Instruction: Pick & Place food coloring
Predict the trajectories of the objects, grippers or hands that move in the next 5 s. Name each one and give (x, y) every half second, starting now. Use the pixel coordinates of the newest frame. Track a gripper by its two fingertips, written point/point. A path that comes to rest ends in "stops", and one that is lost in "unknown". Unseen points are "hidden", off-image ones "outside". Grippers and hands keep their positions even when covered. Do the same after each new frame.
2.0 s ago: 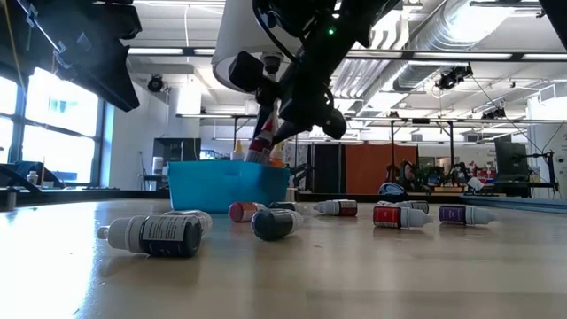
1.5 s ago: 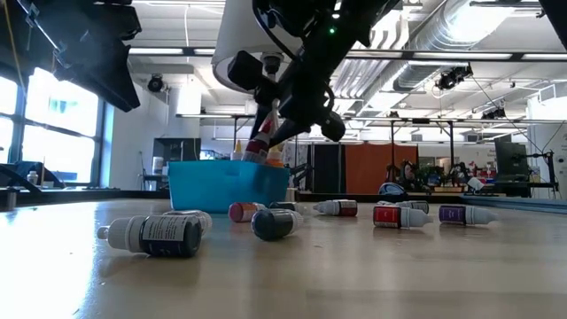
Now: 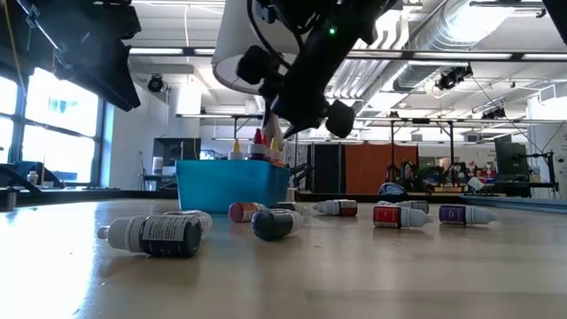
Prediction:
navy food coloring bottle: (152, 236) (152, 236) (152, 236) (152, 236) (152, 236) (152, 236) (153, 236) (158, 237) (168, 235) (188, 124) hidden
burgundy food coloring bottle: (184, 224) (184, 224) (184, 224) (184, 224) (184, 224) (184, 224) (185, 225) (188, 227) (184, 224) (204, 220) (220, 221)
robot's left gripper: (133, 107)/(141, 104) (147, 101)/(150, 95) (173, 114)/(171, 108) (153, 93)/(124, 69) (171, 163)/(138, 146) (158, 196)/(122, 189) (165, 203)/(131, 198) (168, 246)/(133, 251) (173, 242)/(166, 244) (191, 125)/(190, 127) (218, 164)/(220, 166)
robot's right gripper: (284, 134)/(267, 124) (347, 125)/(336, 113) (376, 169)/(367, 165) (336, 149)/(333, 143) (315, 114)/(316, 110) stops

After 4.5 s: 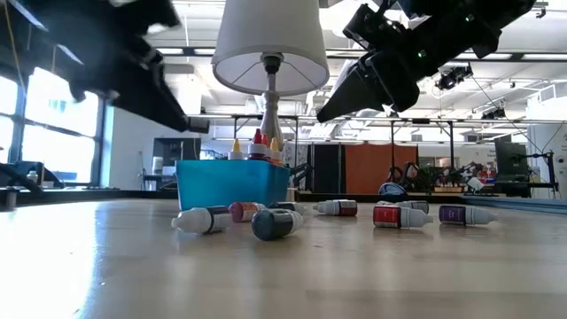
burgundy food coloring bottle: (204, 220) (220, 221) (214, 220) (210, 220) (210, 220) (210, 220) (210, 220) (210, 220) (210, 220) (198, 219) (184, 219)
red-brown food coloring bottle: (337, 208) (337, 208) (337, 208) (337, 208) (339, 208) (283, 148) (249, 113) hidden hidden hidden hidden
robot's left gripper: (191, 125)/(190, 127) (218, 164)/(220, 166) (231, 123)/(234, 122) (227, 82)/(231, 80) (219, 88)/(223, 87) (217, 88)/(222, 88) (215, 85)/(220, 86) (207, 89)/(212, 92) (197, 87)/(200, 87) (197, 154)/(206, 142) (225, 195)/(241, 185)
robot's right gripper: (317, 117)/(317, 114) (316, 116)/(316, 114) (316, 118)/(315, 120) (335, 197)/(333, 194) (343, 219)/(341, 215) (301, 163)/(301, 163) (238, 144)/(241, 144) (231, 162)/(237, 160) (290, 101)/(292, 103) (323, 103)/(326, 102) (323, 100)/(326, 99)

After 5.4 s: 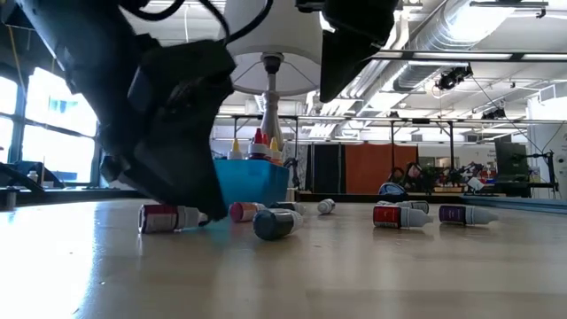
burgundy food coloring bottle: (172, 218) (140, 219) (152, 220) (141, 219) (134, 219) (127, 218) (179, 131) hidden hidden hidden hidden
red food coloring bottle: (401, 217) (401, 217) (401, 217) (401, 217) (401, 217) (401, 217) (401, 217) (401, 217) (401, 217) (401, 217) (373, 202)
robot's left gripper: (212, 222)/(227, 216) (214, 176)/(212, 177) (162, 149)/(172, 138) (149, 198)/(161, 194) (151, 210)/(164, 208) (145, 231)/(151, 234) (196, 117)/(201, 120) (236, 151)/(241, 153) (236, 160)/(241, 163) (217, 131)/(224, 136) (219, 36)/(225, 34)
robot's right gripper: (323, 101)/(326, 99) (326, 102)/(328, 100) (328, 102)/(329, 100) (326, 102)/(328, 100) (323, 101)/(325, 99) (323, 100)/(325, 99) (328, 107)/(330, 106) (356, 189)/(354, 184) (377, 194)/(374, 191) (400, 206)/(399, 204) (394, 235)/(391, 231)

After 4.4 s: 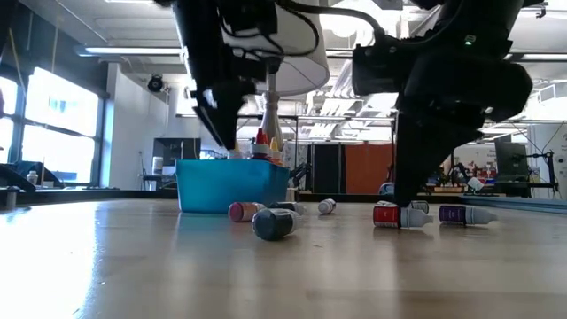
red food coloring bottle: (401, 217) (401, 217) (260, 144) (255, 148) hidden hidden hidden hidden hidden hidden hidden
dark teal food coloring bottle: (287, 210) (287, 210) (287, 210) (287, 210) (287, 210) (287, 210) (290, 210) (276, 169) (260, 128) hidden hidden
robot's left gripper: (225, 148)/(233, 152) (218, 50)/(223, 50) (222, 8)/(228, 6) (218, 8)/(223, 7) (216, 9)/(221, 8) (210, 10)/(215, 9) (210, 11)/(215, 9) (198, 14)/(203, 12) outside outside (102, 34)/(96, 17)
robot's right gripper: (397, 202)/(395, 200) (397, 235)/(395, 229) (253, 146)/(256, 148) (249, 148)/(253, 149) (245, 124)/(250, 128) (277, 183)/(273, 180) (289, 225)/(284, 221) (259, 123)/(259, 125) (242, 130)/(244, 131) (244, 137)/(249, 138) (243, 133)/(249, 134)

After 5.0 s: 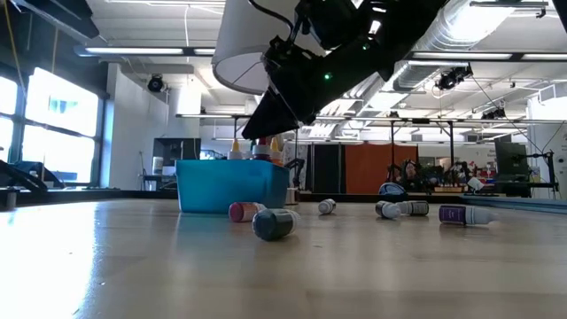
pink food coloring bottle: (248, 212) (248, 212) (248, 212) (248, 212) (248, 212) (248, 212) (248, 210) (242, 168) (217, 136) hidden hidden
robot's left gripper: (102, 34)/(96, 17) (107, 28)/(103, 10) (110, 10)/outside (95, 45)/(61, 2) (156, 87)/(147, 59) (237, 189)/(252, 184) (240, 220)/(254, 220) (246, 179)/(249, 178) (203, 125)/(206, 125) (215, 157)/(220, 160) (211, 104)/(216, 105)
robot's right gripper: (243, 133)/(249, 134) (243, 133)/(249, 134) (243, 133)/(249, 134) (237, 124)/(241, 129) (296, 153)/(297, 165) (371, 60)/(374, 65) (387, 25)/(389, 34) (393, 26)/(392, 36) (385, 15)/(385, 28) outside (360, 78)/(370, 85)

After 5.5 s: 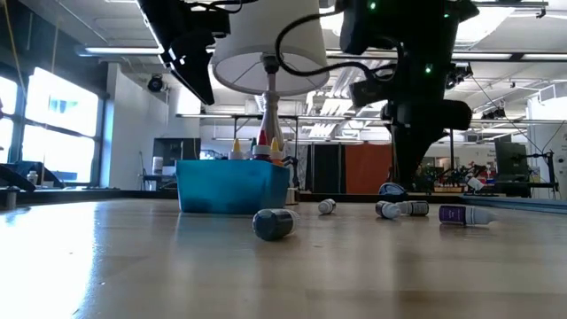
black food coloring bottle: (410, 208) (410, 208) (410, 208) (410, 208) (323, 156) (248, 121) hidden hidden hidden hidden hidden
robot's left gripper: (209, 102)/(213, 104) (209, 103)/(212, 104) (208, 103)/(212, 104) (208, 103)/(212, 104) (202, 80)/(206, 80) (207, 49)/(211, 48) (203, 51)/(207, 49) (215, 46)/(219, 42) (224, 41)/(229, 36) stops
robot's right gripper: (403, 183)/(398, 176) (403, 186)/(397, 182) (405, 197)/(400, 194) (422, 229)/(415, 223) (357, 176)/(357, 176) (236, 123)/(240, 124) (219, 138)/(225, 138) (231, 108)/(238, 110) (326, 92)/(325, 97) (385, 103)/(376, 106) (330, 83)/(328, 90)

